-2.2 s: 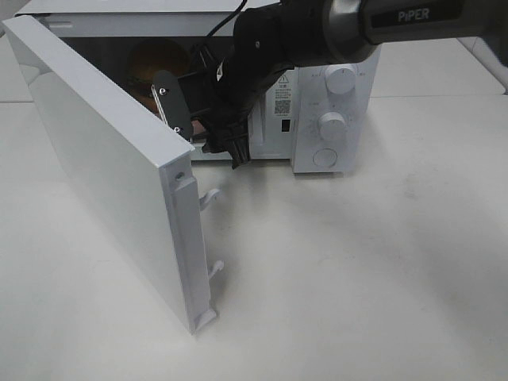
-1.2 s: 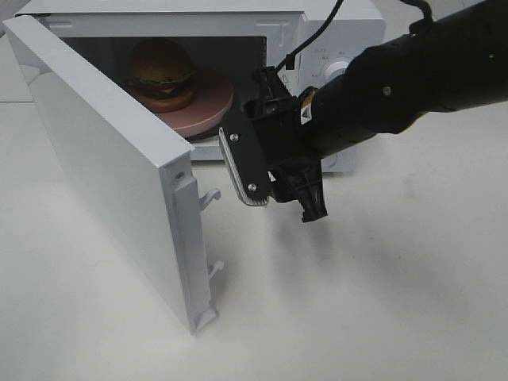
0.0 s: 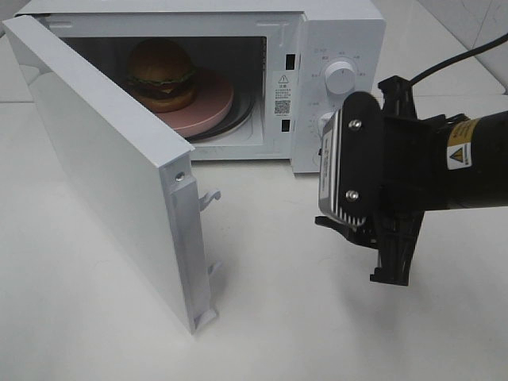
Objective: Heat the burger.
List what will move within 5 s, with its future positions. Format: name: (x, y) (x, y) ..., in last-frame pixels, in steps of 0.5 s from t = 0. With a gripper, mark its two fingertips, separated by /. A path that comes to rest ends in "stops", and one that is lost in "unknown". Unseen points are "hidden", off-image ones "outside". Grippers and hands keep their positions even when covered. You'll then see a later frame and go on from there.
right gripper: (317, 221)/(327, 151) (351, 226)/(385, 170) (450, 256)/(486, 213) outside outside outside outside outside outside outside outside

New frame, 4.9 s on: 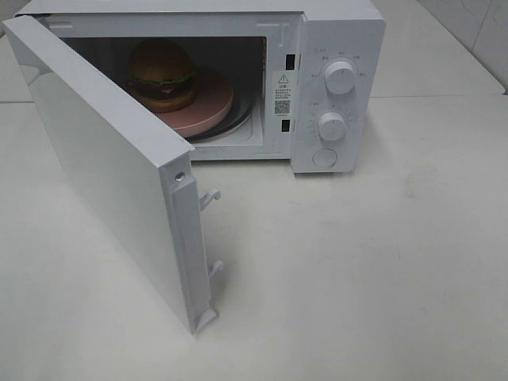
white microwave door: (110, 167) (110, 167) (110, 167) (110, 167) (110, 167) (110, 167) (112, 166) (137, 149) (157, 127) (164, 113) (166, 106)
left gripper: outside outside outside outside outside outside (52, 134)/(56, 140) (111, 124)/(116, 129) (164, 109)/(169, 113) (197, 90)/(202, 93) (219, 80)/(226, 83)

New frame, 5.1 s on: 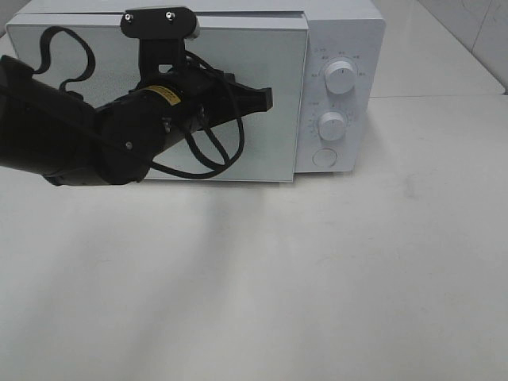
left gripper: (225, 78)/(232, 80) (245, 78)/(251, 80) (253, 86)/(259, 88) (262, 94)/(268, 96) (285, 119)/(290, 121) (298, 241)/(304, 243) (247, 290)/(253, 291) (143, 258)/(148, 258) (37, 223)/(43, 223) outside outside

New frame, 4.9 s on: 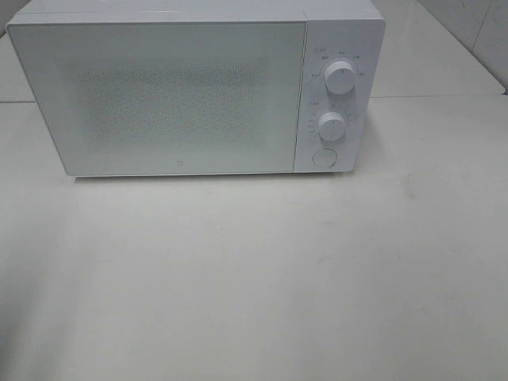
right gripper: outside outside outside outside outside outside outside outside (503, 54)/(506, 44) (470, 62)/(503, 50) (415, 77)/(487, 65)

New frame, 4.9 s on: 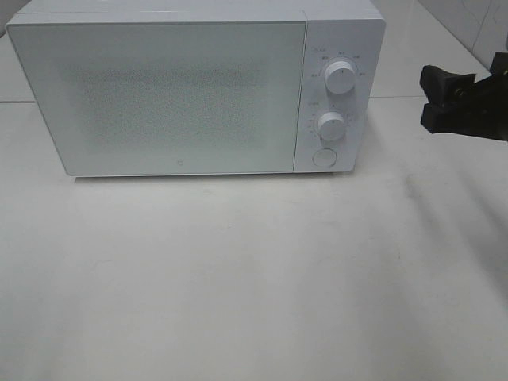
right gripper: (425, 72)/(497, 58) (385, 96)/(453, 88) (347, 120)/(412, 116) (314, 129)/(375, 127) (302, 121)/(359, 121) (303, 121)/(359, 120) (310, 122)/(357, 121) (314, 122)/(352, 121) (314, 121)/(351, 121) (317, 123)/(348, 122) (318, 124)/(344, 123)

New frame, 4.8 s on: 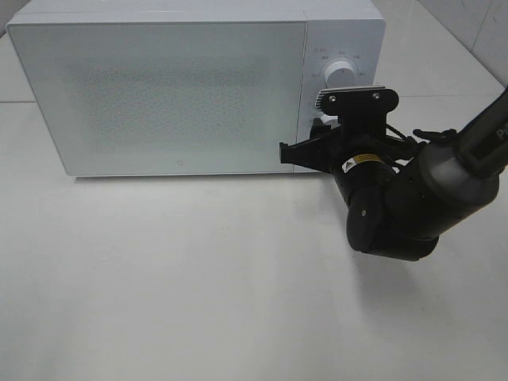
right gripper: (318, 124)/(344, 123) (318, 124)/(344, 123) (319, 122)/(344, 126) (319, 121)/(343, 129) (321, 118)/(341, 132) (323, 117)/(339, 135) (325, 116)/(338, 136) (327, 115)/(336, 137) (328, 114)/(335, 138) (332, 113)/(331, 138) (337, 114)/(327, 137)

